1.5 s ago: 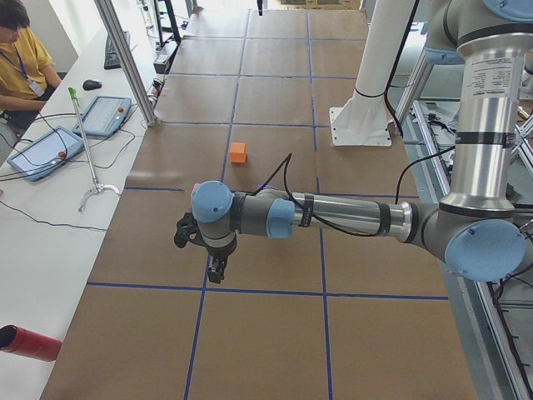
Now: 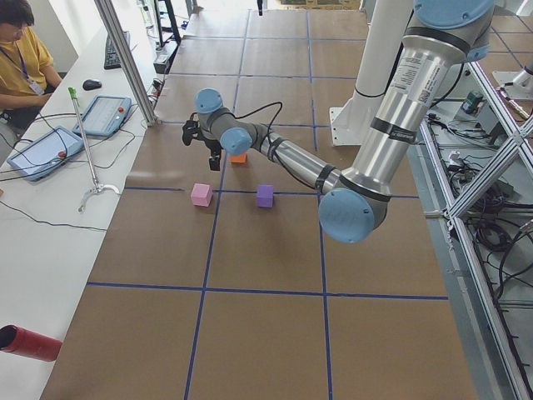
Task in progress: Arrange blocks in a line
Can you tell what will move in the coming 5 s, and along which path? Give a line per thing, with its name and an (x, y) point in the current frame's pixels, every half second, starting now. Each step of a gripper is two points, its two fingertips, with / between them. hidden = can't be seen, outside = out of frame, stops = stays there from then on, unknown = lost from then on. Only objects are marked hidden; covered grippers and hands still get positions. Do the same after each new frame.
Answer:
orange block: (238, 152) (238, 152) (238, 152) (237, 152) (235, 151) (236, 172) (237, 194) stops
left gripper: (214, 171)/(217, 165) (224, 167)/(225, 160) (233, 162)/(234, 156) (239, 159)/(239, 152) (237, 158)/(237, 151) (239, 179)/(239, 172) (240, 202)/(240, 194) (237, 203)/(237, 195) (228, 239)/(230, 230) (220, 276)/(222, 268) (213, 305)/(216, 295)

